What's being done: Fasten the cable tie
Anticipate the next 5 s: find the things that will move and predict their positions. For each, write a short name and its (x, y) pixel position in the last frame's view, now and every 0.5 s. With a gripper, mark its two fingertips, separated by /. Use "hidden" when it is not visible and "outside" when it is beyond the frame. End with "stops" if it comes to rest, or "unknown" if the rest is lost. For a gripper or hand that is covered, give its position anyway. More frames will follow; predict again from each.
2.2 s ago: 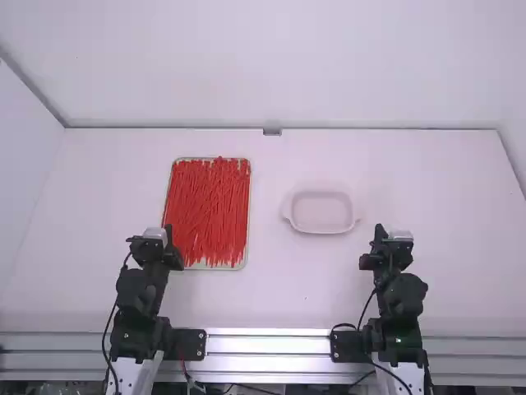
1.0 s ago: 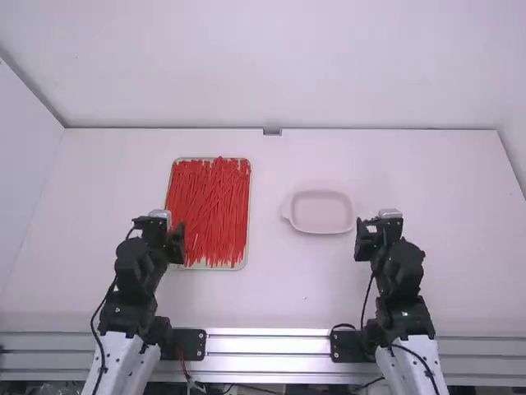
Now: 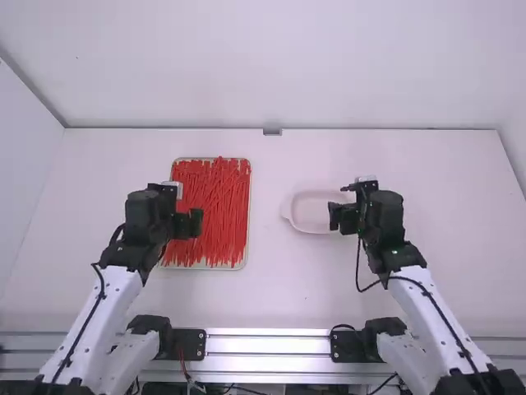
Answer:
robot's left gripper: (171, 211)/(202, 212) (172, 212)/(205, 213) (174, 203)/(207, 204) (186, 184)/(217, 193) (190, 171)/(221, 182) (201, 151)/(229, 162) (217, 154)/(241, 166) (230, 162)/(251, 177) (234, 166)/(248, 176) (236, 168)/(246, 175) (239, 170)/(245, 174)
robot's right gripper: (328, 204)/(360, 200) (323, 204)/(357, 200) (314, 205)/(347, 198) (315, 204)/(349, 198) (319, 203)/(353, 197) stops

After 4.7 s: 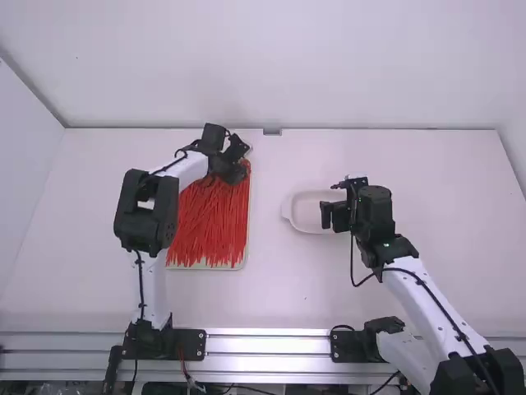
red cable tie: (216, 200) (216, 200) (216, 200) (216, 200) (216, 200) (216, 200) (216, 200) (216, 200) (216, 197) (214, 177) (201, 161)
robot's left gripper: (237, 170)/(246, 177) (239, 170)/(245, 174) (239, 166)/(246, 171) (239, 169)/(246, 174) (239, 172)/(245, 176) (240, 172)/(244, 175) (241, 173)/(243, 174) (241, 172)/(242, 173) (241, 171)/(241, 172) (238, 146)/(239, 147) (228, 110)/(229, 110)

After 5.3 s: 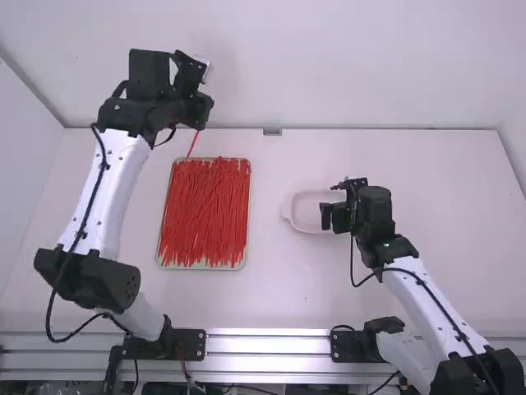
red cable tie: (188, 154) (178, 162) (169, 170) (189, 180) (217, 177) (235, 175) (250, 177) (259, 181) (267, 184) (278, 185) (296, 181)
robot's left gripper: (211, 103)/(213, 104) (190, 93)/(192, 94) (178, 127)/(180, 128) (194, 142)/(196, 143) (220, 132)/(222, 132) (254, 134)/(255, 135) (265, 135)/(266, 136) (269, 138)/(270, 138) (277, 142)/(278, 143) (272, 139)/(278, 144) (246, 128)/(263, 146)
robot's right gripper: (320, 205)/(354, 199) (318, 204)/(352, 198) (315, 200)/(348, 196) (301, 186)/(331, 178) (281, 180)/(307, 164) (269, 168)/(291, 155) (263, 169)/(283, 157) (251, 172)/(274, 159) (263, 165)/(265, 164) (272, 161)/(272, 161) (290, 159)/(290, 159)

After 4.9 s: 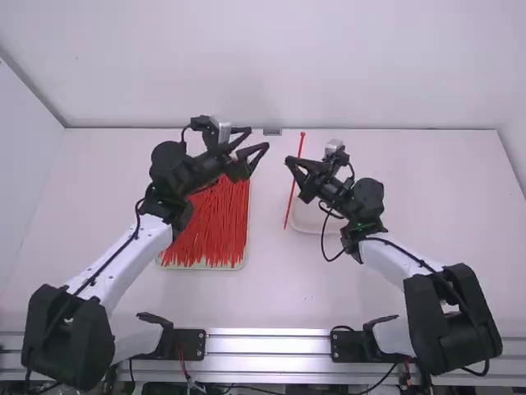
red cable tie: (294, 180) (302, 182) (299, 182) (287, 180) (285, 178) (285, 177) (285, 175) (284, 169) (282, 161) (280, 160) (276, 154)
robot's left gripper: (252, 130)/(268, 145) (237, 131)/(246, 163) (253, 127)/(252, 167) (283, 130)/(274, 164) (292, 138)/(287, 158) (292, 140)/(289, 151) (290, 145)/(290, 145) (291, 140)/(291, 140) (281, 129)/(281, 129) (279, 124)/(279, 124) (272, 118)/(272, 118)
robot's right gripper: (286, 159)/(286, 159) (293, 164)/(293, 164) (286, 165)/(286, 165) (275, 166)/(275, 166) (272, 164)/(272, 164) (272, 163)/(272, 163) (272, 162)/(272, 162) (270, 170)/(275, 153) (271, 178)/(279, 146) (270, 179)/(278, 149) (269, 187)/(275, 156)

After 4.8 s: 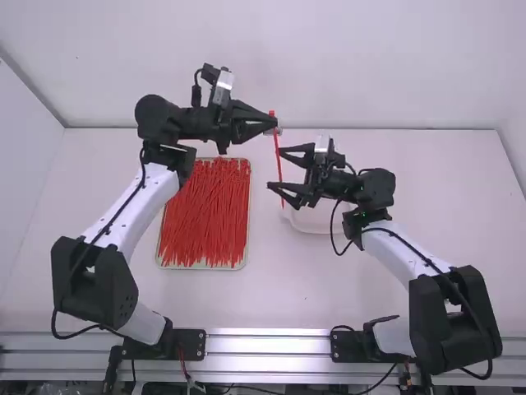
red cable tie: (278, 159) (274, 147) (272, 142) (272, 143) (275, 143) (281, 143) (291, 134) (307, 112) (312, 93) (306, 96) (307, 107)
robot's left gripper: (276, 121)/(276, 121) (270, 107)/(270, 107) (270, 103)/(270, 103) (269, 102)/(269, 102) (269, 102)/(269, 102) (271, 88)/(268, 118) (253, 93)/(255, 117) (252, 89)/(254, 117) (252, 88)/(254, 115) (239, 82)/(244, 105) (239, 80)/(244, 102)
robot's right gripper: (269, 184)/(276, 153) (268, 189)/(274, 159) (267, 187)/(271, 165) (268, 178)/(268, 178) (270, 177)/(270, 177) (272, 176)/(272, 176) (287, 165)/(287, 165) (296, 147)/(296, 147) (301, 124)/(301, 124) (301, 129)/(301, 129) (309, 139)/(309, 139)

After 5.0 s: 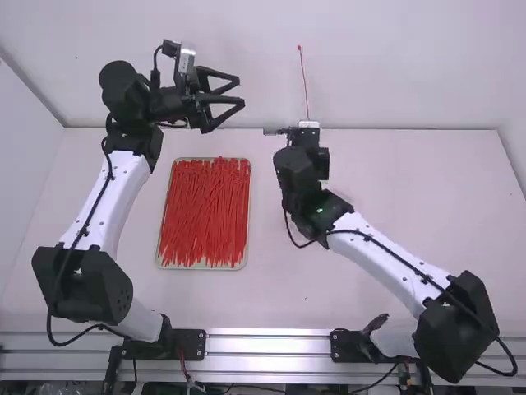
red cable tie: (307, 107) (312, 113) (298, 118) (285, 122) (279, 124) (274, 124) (257, 118) (252, 118) (251, 122) (251, 132) (249, 142)
robot's left gripper: (239, 80)/(244, 102) (255, 81)/(261, 99) (276, 84)/(282, 103) (277, 80)/(285, 93) (281, 86)/(281, 86) (278, 86)/(278, 86) (253, 79)/(253, 79) (250, 80)/(250, 80) (251, 82)/(251, 82) (255, 98)/(255, 98) (257, 112)/(257, 112)
robot's right gripper: (309, 139)/(309, 139) (318, 148)/(318, 148) (310, 156)/(310, 156) (298, 161)/(298, 161) (296, 161)/(296, 161) (288, 160)/(303, 160) (249, 177)/(288, 173) (227, 200)/(267, 188) (243, 191)/(285, 169) (257, 187)/(290, 153) (282, 180)/(299, 142)

